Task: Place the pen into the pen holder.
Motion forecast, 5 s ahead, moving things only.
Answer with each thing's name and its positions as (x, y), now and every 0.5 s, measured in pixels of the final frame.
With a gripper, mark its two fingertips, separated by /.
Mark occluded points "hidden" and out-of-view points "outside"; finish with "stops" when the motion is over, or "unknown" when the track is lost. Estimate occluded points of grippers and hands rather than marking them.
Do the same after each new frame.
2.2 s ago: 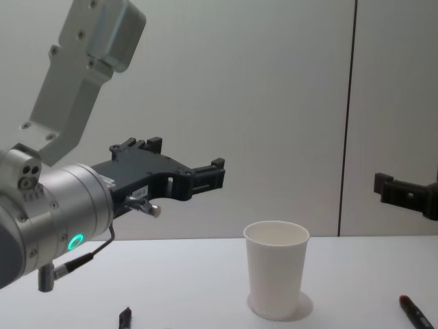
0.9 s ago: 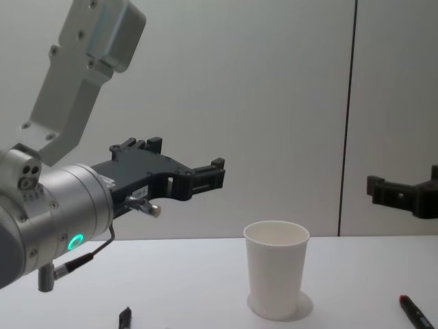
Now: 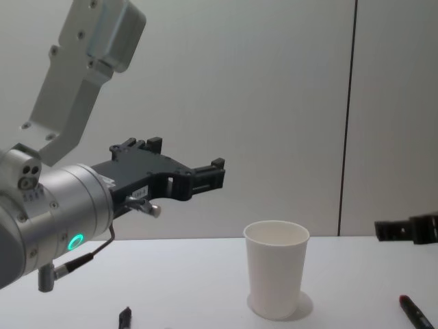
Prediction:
black marker with red ends: (424, 326) (424, 326) (424, 326) (424, 326) (424, 326) (424, 326) (424, 326) (424, 326) (420, 326) (416, 318) (405, 289)
right gripper: (378, 230)/(437, 219) (387, 251)/(437, 244) (390, 265)/(437, 260) (386, 272)/(437, 268) (373, 281)/(431, 279) (367, 293)/(426, 291) (372, 299)/(420, 297) (380, 303)/(412, 300) (389, 306)/(401, 302) (386, 291)/(397, 288) (374, 253)/(385, 250)

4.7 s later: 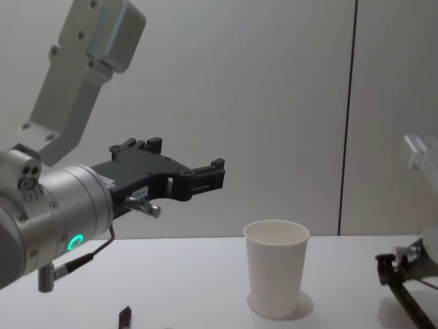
black marker with red ends: (413, 310) (398, 269) (378, 227) (349, 184) (316, 149) (275, 127) (257, 135) (252, 150) (260, 167) (259, 184) (261, 203)
right gripper: (382, 278)/(393, 274) (367, 232)/(378, 229) (348, 187)/(361, 184) (325, 141)/(338, 138) (295, 104)/(309, 100) (257, 79)/(272, 75) (239, 87)/(254, 83) (234, 104)/(248, 100) (242, 121)/(257, 117) (239, 135)/(254, 131) (236, 145)/(255, 140)

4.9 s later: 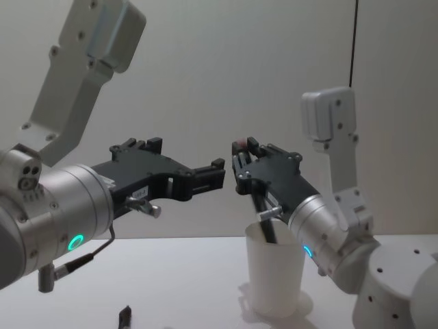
black marker with red ends: (259, 199) (268, 219) (278, 239) (286, 255) stops
left gripper: (156, 142)/(219, 163) (156, 142)/(219, 163) (156, 142)/(219, 163) (156, 142)/(219, 163) (156, 142)/(219, 163) (156, 142)/(219, 163) (156, 142)/(219, 163) (156, 143)/(219, 164) (154, 148)/(218, 168) (147, 163)/(212, 182) (136, 197)/(202, 213)
right gripper: (236, 146)/(253, 142) (236, 140)/(265, 133) (236, 135)/(277, 125) (242, 129)/(294, 116) (274, 121)/(326, 109) (314, 135)/(368, 122) (355, 155)/(411, 139) (385, 172)/(437, 155) (393, 180)/(437, 163) (399, 185)/(437, 168) (400, 185)/(437, 168)

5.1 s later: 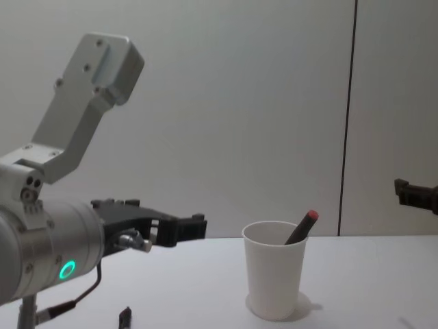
black and clear ballpoint pen: (124, 327) (124, 327) (124, 327) (124, 327) (124, 327) (124, 327) (124, 327) (133, 327) (136, 328) (119, 311) (126, 270)
left gripper: (133, 204)/(200, 219) (126, 242)/(193, 254) (107, 286)/(175, 298) (84, 322)/(151, 325) (80, 328)/(146, 328) (80, 328)/(145, 328) (83, 328)/(142, 328) (104, 328)/(125, 328) (108, 328)/(120, 328) (98, 325)/(110, 328) (106, 285)/(119, 291)

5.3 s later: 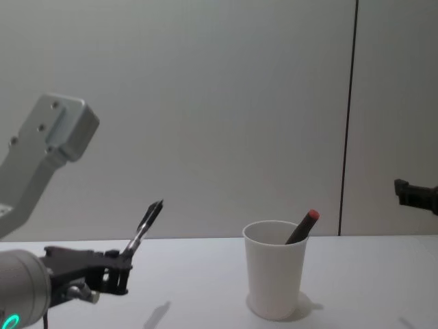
black and clear ballpoint pen: (135, 243) (177, 205) (223, 180) (267, 182) (301, 188) (318, 197) (322, 199) stops
left gripper: (114, 256)/(127, 263) (151, 219)/(165, 226) (192, 195)/(207, 202) (232, 198)/(245, 206) (263, 203)/(275, 212) (279, 210)/(290, 220) (283, 212)/(294, 222) stops
right gripper: (400, 185)/(437, 168) (400, 185)/(437, 168) (400, 185)/(437, 168) (400, 185)/(437, 168) (400, 185)/(437, 168) (400, 185)/(437, 168) (400, 187)/(437, 171) (402, 195)/(437, 184) (404, 202)/(437, 197) (404, 202)/(437, 205) (400, 194)/(434, 207)

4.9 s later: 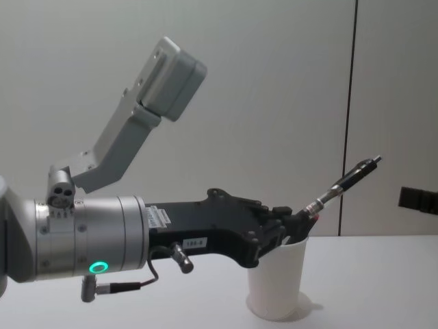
black and clear ballpoint pen: (324, 200) (324, 200) (324, 200) (324, 200) (324, 200) (324, 200) (324, 200) (324, 200) (324, 199) (325, 195) (328, 187)
left gripper: (285, 212)/(296, 223) (285, 212)/(296, 223) (285, 212)/(296, 223) (285, 212)/(296, 223) (285, 212)/(296, 223) (285, 212)/(296, 223) (285, 212)/(296, 223) (285, 212)/(296, 223) (286, 212)/(296, 222) (285, 210)/(299, 223) (281, 207)/(306, 233)
right gripper: (403, 197)/(437, 209) (386, 180)/(417, 200) (368, 174)/(403, 200) (355, 170)/(393, 201) (348, 167)/(389, 204) (341, 161)/(383, 203) (334, 155)/(375, 199) (329, 166)/(365, 206) (337, 171)/(356, 195) (347, 163)/(357, 176) (352, 154)/(361, 168)

